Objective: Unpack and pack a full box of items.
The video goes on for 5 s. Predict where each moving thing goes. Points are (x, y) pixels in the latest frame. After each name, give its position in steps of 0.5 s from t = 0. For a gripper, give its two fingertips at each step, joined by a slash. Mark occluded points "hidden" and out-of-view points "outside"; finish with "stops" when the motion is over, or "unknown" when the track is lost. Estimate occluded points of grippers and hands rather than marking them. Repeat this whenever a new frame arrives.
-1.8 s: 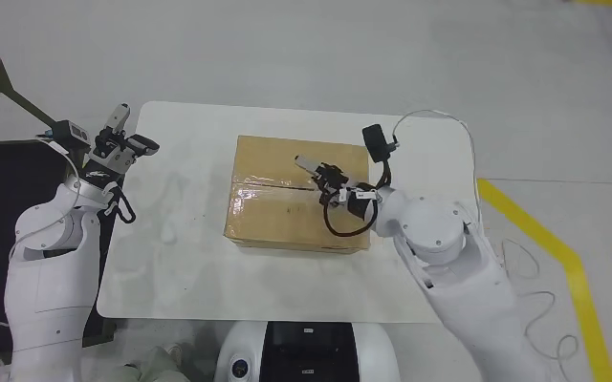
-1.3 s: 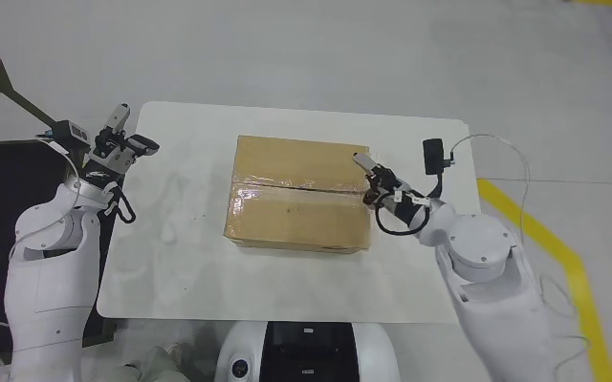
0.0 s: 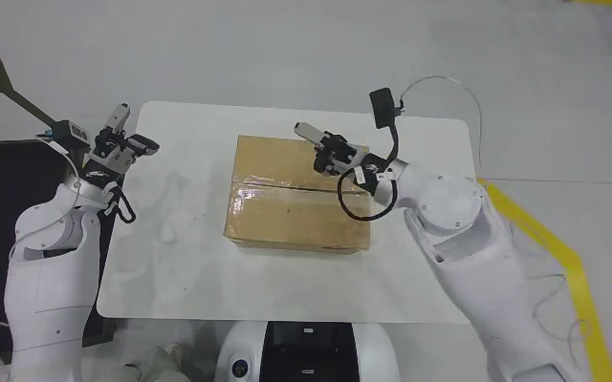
robot's right gripper: (297, 125)/(319, 157) (234, 136)/(267, 161) (200, 151)/(236, 176) (191, 155)/(231, 181) (200, 158)/(238, 184) (231, 158)/(264, 187) (259, 163)/(287, 192) (283, 161)/(306, 191) (306, 162)/(324, 194) (335, 159)/(346, 194) (360, 166)/(366, 201)

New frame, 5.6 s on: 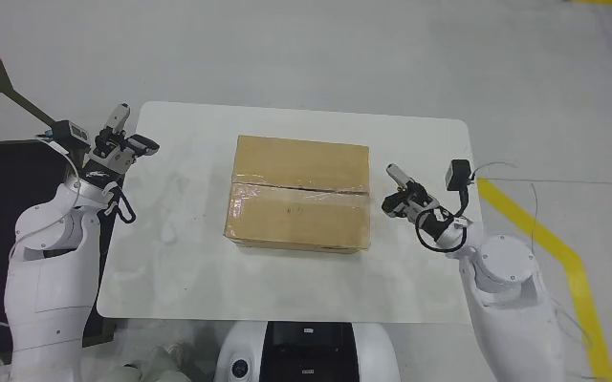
robot's right gripper: (390, 165)/(386, 200) (366, 147)/(363, 178) (317, 149)/(328, 181) (312, 160)/(327, 191) (302, 168)/(320, 195) (291, 171)/(312, 197) (316, 169)/(333, 198) (335, 173)/(350, 203) (356, 169)/(364, 203) (372, 165)/(374, 202) (370, 162)/(371, 199)

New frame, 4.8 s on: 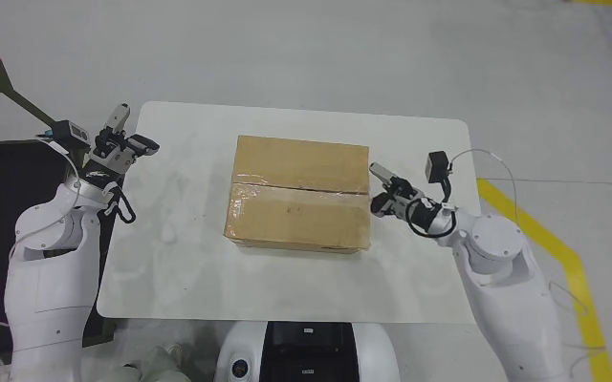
robot's right gripper: (372, 164)/(372, 201) (368, 162)/(369, 197) (382, 154)/(382, 190) (381, 150)/(381, 183) (367, 152)/(369, 187) (368, 155)/(369, 190) (362, 155)/(364, 190) (383, 152)/(380, 187) (434, 143)/(421, 176) (447, 139)/(429, 172) (447, 139)/(429, 172)

